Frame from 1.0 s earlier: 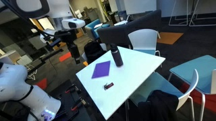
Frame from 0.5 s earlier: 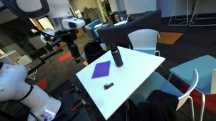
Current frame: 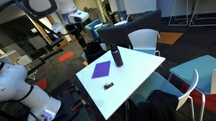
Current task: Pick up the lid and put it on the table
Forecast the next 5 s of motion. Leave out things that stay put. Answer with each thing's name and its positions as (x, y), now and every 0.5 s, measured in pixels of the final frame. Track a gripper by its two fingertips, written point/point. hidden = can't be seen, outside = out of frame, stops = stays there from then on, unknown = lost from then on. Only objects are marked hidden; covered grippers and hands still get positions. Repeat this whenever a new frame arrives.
gripper: (87, 51)/(82, 45) (98, 42)/(97, 36) (102, 41)/(102, 34) (103, 42)/(105, 35) (107, 43)/(109, 36) (108, 45)/(110, 38) (108, 45)/(112, 39) (110, 46)/(115, 40) (110, 48)/(115, 43) (111, 48)/(113, 45) (112, 47)/(113, 45)

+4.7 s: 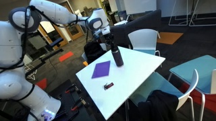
black bottle lid: (114, 47) (113, 47) (114, 47) (114, 47) (113, 46) (114, 43) (120, 41) (126, 52) (128, 67) (128, 72) (129, 74)
gripper: (112, 47)/(113, 45) (111, 47)/(112, 46) (111, 47)/(112, 46) (111, 47)/(112, 46) (111, 46)/(112, 45) (112, 44)/(113, 43) (117, 39)/(118, 37) (124, 51)/(125, 49) (126, 66)/(127, 65) (126, 72)/(127, 70) (126, 72)/(129, 68)

